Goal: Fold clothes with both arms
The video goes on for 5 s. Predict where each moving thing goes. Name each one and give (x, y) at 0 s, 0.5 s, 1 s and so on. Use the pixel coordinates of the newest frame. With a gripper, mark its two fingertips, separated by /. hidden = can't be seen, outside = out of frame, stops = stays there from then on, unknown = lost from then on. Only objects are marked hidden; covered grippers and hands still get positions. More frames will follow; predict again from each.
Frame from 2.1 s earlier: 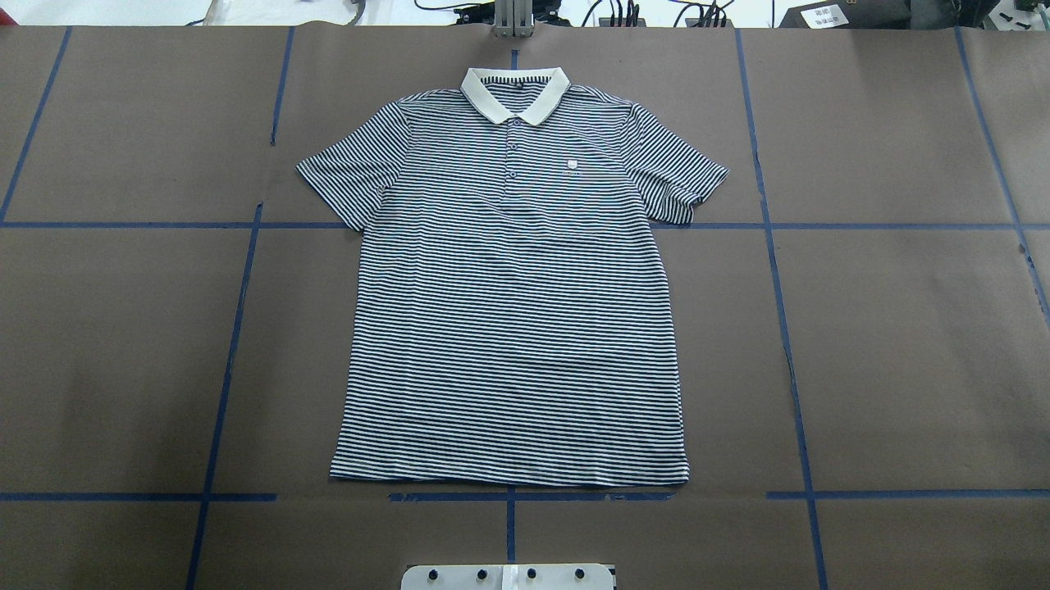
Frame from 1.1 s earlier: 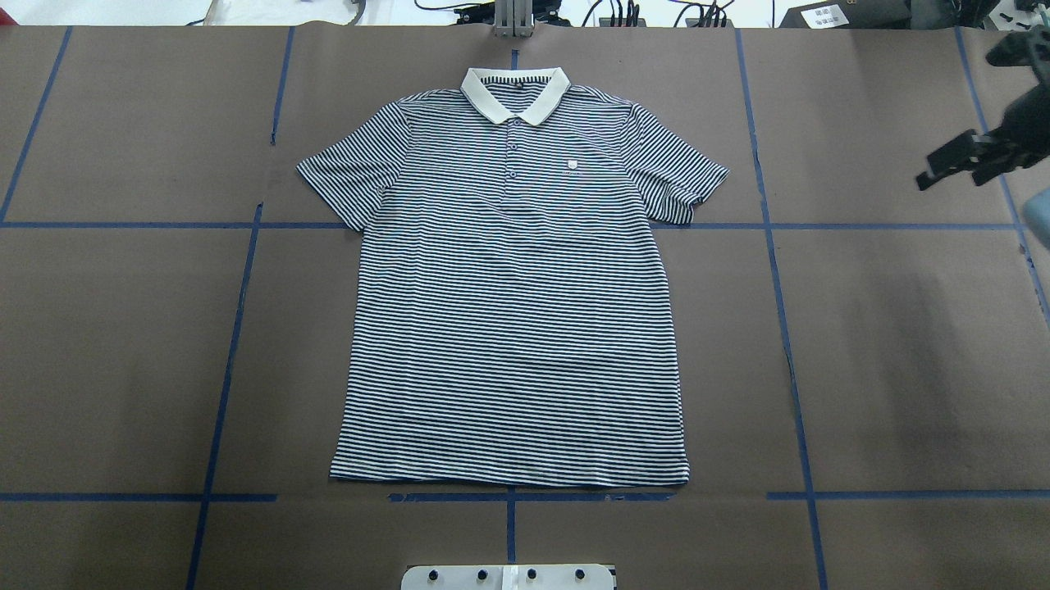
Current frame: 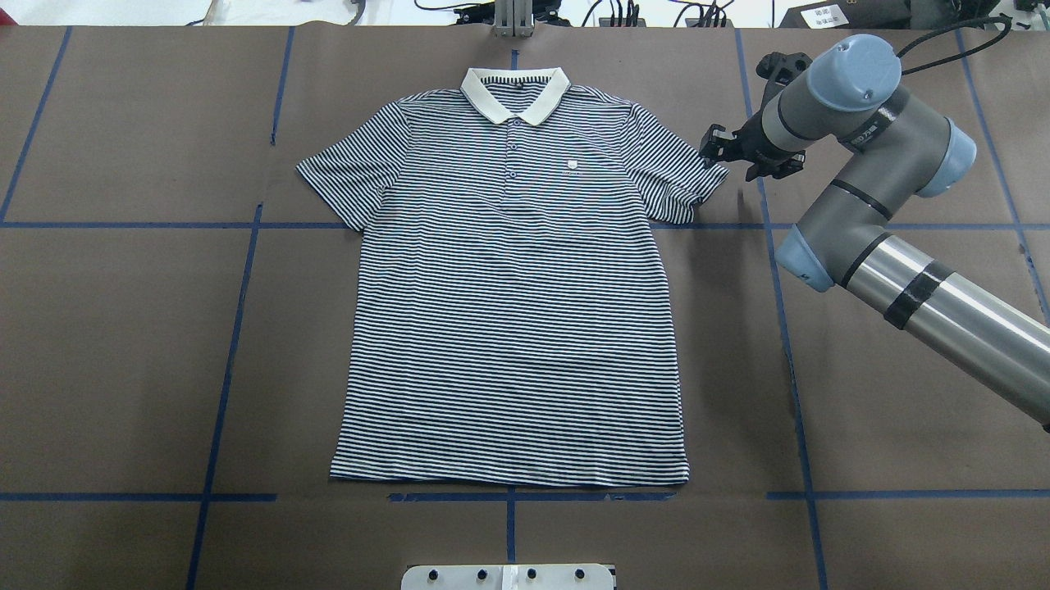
robot's right gripper: (707, 165)/(746, 176) (706, 165)/(737, 174) (709, 166)/(726, 170) (695, 161)/(695, 161) (643, 151)/(643, 151) (695, 139)/(719, 146) (715, 151)/(747, 161) (709, 157)/(740, 166) (707, 165)/(736, 174) (715, 171)/(727, 175) (697, 173)/(697, 173)

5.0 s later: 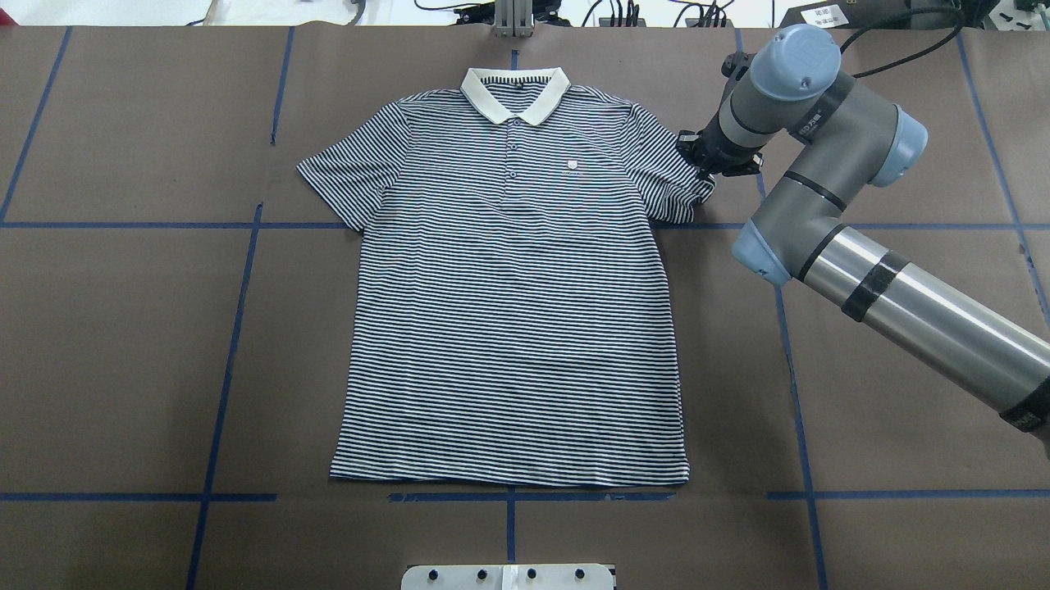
robot's left gripper: outside outside outside outside (54, 127)/(112, 120) (199, 123)/(252, 118) (270, 144)/(315, 139) (289, 165)/(325, 163) (298, 170)/(320, 169) (338, 151)/(339, 151) (406, 152)/(407, 152)
robot's right gripper: (698, 173)/(698, 173) (608, 154)/(608, 154) (553, 144)/(554, 144) (542, 123)/(565, 134) (567, 117)/(621, 143) (666, 142)/(722, 166) (718, 151)/(773, 174) stops

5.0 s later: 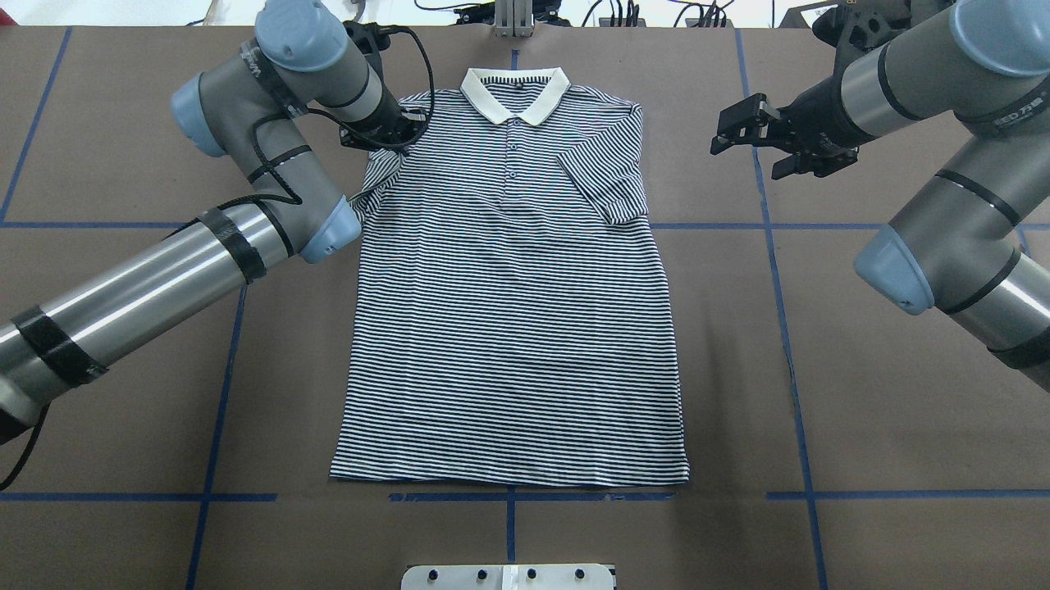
robot's left gripper: (404, 151)/(405, 151) (432, 163)/(433, 163) (433, 157)/(449, 154) (399, 188)/(435, 180) (386, 200)/(425, 191) (386, 201)/(426, 193) (385, 202)/(425, 193) (383, 204)/(423, 196) (371, 265)/(412, 254) (345, 400)/(391, 385) (330, 470)/(377, 454)
robot's right gripper: (713, 149)/(770, 172) (712, 152)/(768, 175) (699, 162)/(754, 187) (632, 280)/(687, 314) (626, 431)/(676, 467) (655, 466)/(700, 500) (671, 469)/(702, 492) (685, 459)/(686, 459) (682, 448)/(683, 449) stops

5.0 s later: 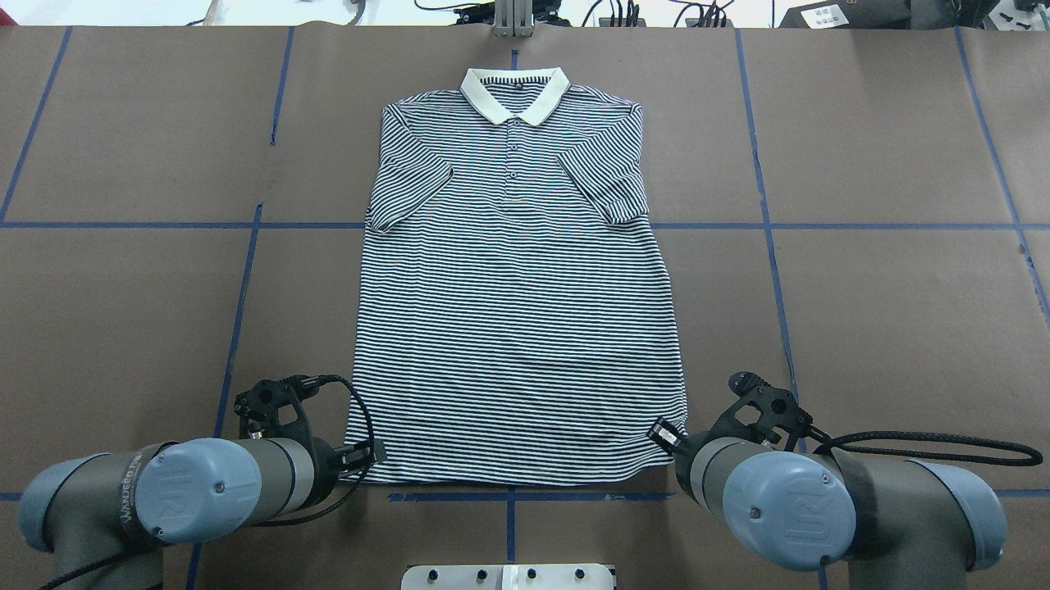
striped polo shirt: (514, 288) (514, 288) (515, 290) (515, 310) (514, 310) (513, 253) (509, 227) (509, 219) stops
robot's left gripper: (330, 469)/(377, 454) (334, 476)/(364, 466) (352, 471)/(353, 471) (347, 512)/(348, 511) (374, 437)/(375, 437) (369, 249)/(371, 248) (353, 172)/(354, 172) (353, 155)/(354, 155) (354, 154)/(355, 153) (349, 151)/(376, 142) (349, 148)/(379, 138)
robot's right gripper: (678, 450)/(679, 451) (677, 451)/(678, 452) (676, 453)/(677, 454) (692, 498)/(693, 499) (689, 418)/(690, 418) (661, 254)/(662, 255) (646, 157)/(647, 158) (644, 131)/(645, 131) (640, 132)/(643, 133) (629, 131)/(657, 152) (642, 217)/(678, 247)

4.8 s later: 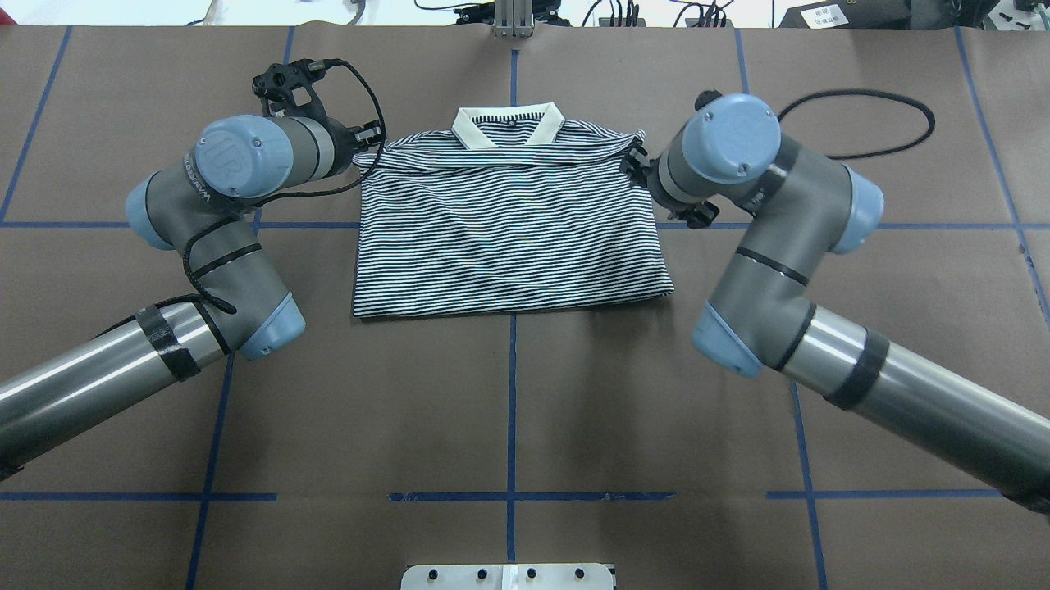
striped polo shirt: (509, 218) (509, 218) (509, 218) (509, 218) (512, 224) (559, 307) (602, 408) stops
robot's left gripper: (350, 148)/(380, 138) (347, 149)/(377, 139) (346, 149)/(376, 139) (343, 150)/(374, 140) (337, 154)/(367, 144) (342, 153)/(372, 143) (372, 181)/(405, 170) (393, 302)/(431, 287) (386, 366)/(425, 351) (390, 389)/(426, 377) (396, 395)/(428, 385)
robot's right gripper: (634, 182)/(668, 209) (647, 261)/(683, 292) (647, 277)/(682, 308) (652, 281)/(675, 301) (662, 286)/(663, 287) (683, 406)/(685, 407) outside (682, 466)/(741, 519) (705, 346)/(755, 403) (713, 329)/(762, 386) (714, 327)/(763, 384)

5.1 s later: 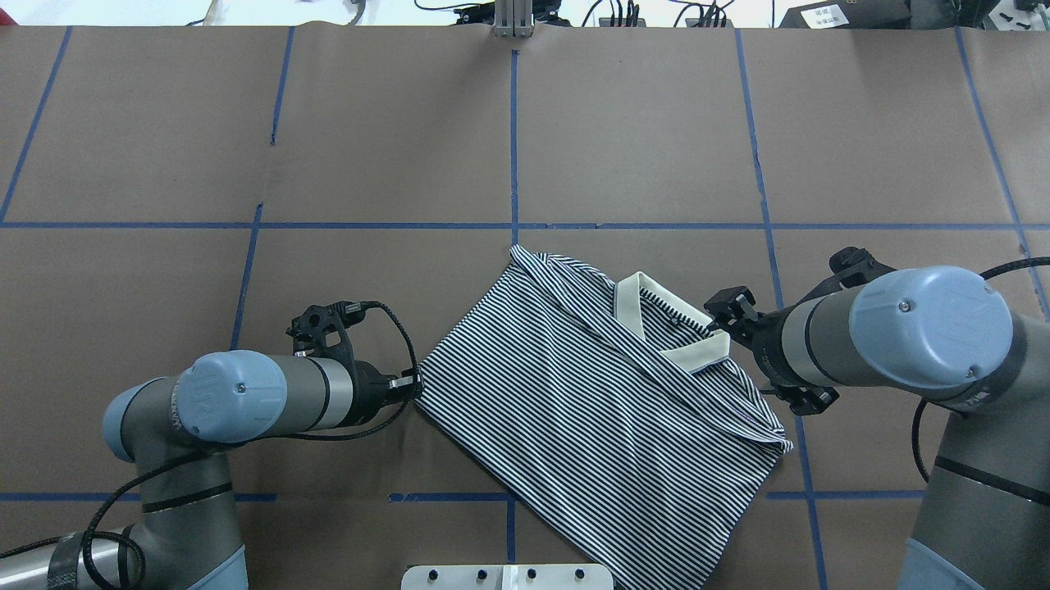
striped polo shirt: (604, 413) (564, 367) (523, 322) (483, 276) (468, 259) stops
robot's left gripper: (402, 394)/(427, 386) (411, 380)/(412, 379) (399, 282)/(400, 282) (399, 118)/(400, 118) (364, 69)/(389, 68) (290, 107)/(322, 104) (279, 119)/(313, 113) stops
robot's right gripper: (714, 327)/(763, 384) (716, 327)/(765, 383) (720, 321)/(768, 378) (722, 295)/(768, 353) (676, 276)/(725, 326) (547, 312)/(603, 349) (494, 357)/(549, 383) (506, 359)/(546, 389) (519, 350)/(556, 384) (531, 357)/(551, 374) (535, 361)/(548, 372)

